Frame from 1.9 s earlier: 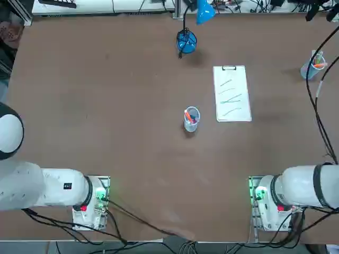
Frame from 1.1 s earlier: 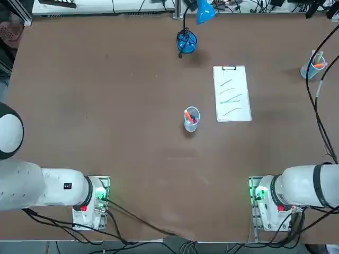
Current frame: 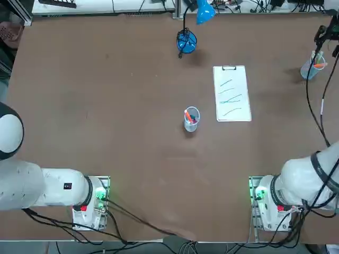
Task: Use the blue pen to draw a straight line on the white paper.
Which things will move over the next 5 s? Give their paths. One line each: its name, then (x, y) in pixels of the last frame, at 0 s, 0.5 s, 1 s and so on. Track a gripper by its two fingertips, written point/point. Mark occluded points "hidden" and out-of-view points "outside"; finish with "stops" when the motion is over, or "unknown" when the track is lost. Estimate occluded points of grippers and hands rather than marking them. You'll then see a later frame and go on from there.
blue pen: (310, 63) (310, 63) (310, 63) (310, 63) (310, 63) (310, 63) (310, 63) (310, 63) (311, 63) (312, 62) (317, 56)
right gripper: (316, 52)/(334, 57) (315, 50)/(330, 54) (308, 48)/(322, 53) (307, 50)/(318, 56) (308, 53)/(319, 58) (309, 55)/(319, 60) (310, 57)/(319, 62) (310, 57)/(319, 61) (310, 57)/(318, 61) (312, 57)/(317, 60) (315, 54)/(320, 57)

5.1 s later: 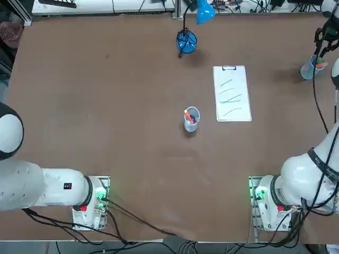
blue pen: (318, 54) (326, 44) (305, 48) (283, 52) (261, 57) (251, 60) (249, 63) (249, 67) (248, 72) (244, 75) (241, 78)
right gripper: (316, 53)/(320, 57) (328, 37)/(333, 40) (306, 42)/(311, 44) (283, 47)/(289, 48) (261, 51)/(266, 52) (251, 56)/(256, 57) (248, 61)/(253, 61) (247, 65)/(252, 66) (246, 70)/(251, 70) (243, 72)/(248, 73) (239, 75)/(244, 76)

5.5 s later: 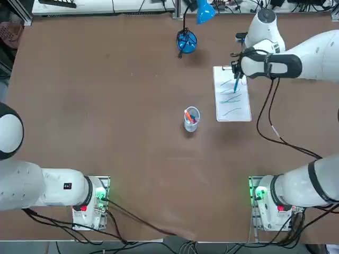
blue pen: (237, 81) (232, 84) (227, 87) (233, 81) (240, 76) (266, 67) (291, 58) (317, 49) (325, 48) (326, 50) (324, 55)
right gripper: (236, 78)/(240, 78) (230, 81)/(235, 81) (225, 84)/(230, 84) (231, 78)/(237, 78) (238, 72)/(244, 72) (264, 62)/(269, 63) (290, 53)/(295, 54) (316, 43)/(321, 44) (325, 43)/(329, 44) (325, 46)/(329, 48) (323, 51)/(327, 53)

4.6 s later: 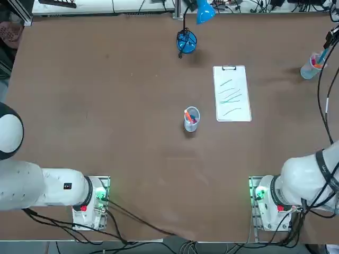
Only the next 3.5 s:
blue pen: (326, 51) (323, 56) (316, 61) (312, 63) stops
right gripper: (325, 47)/(328, 49) (322, 52)/(326, 54) (319, 53)/(323, 54) (315, 46)/(326, 40) outside outside outside (306, 14)/(325, 12)

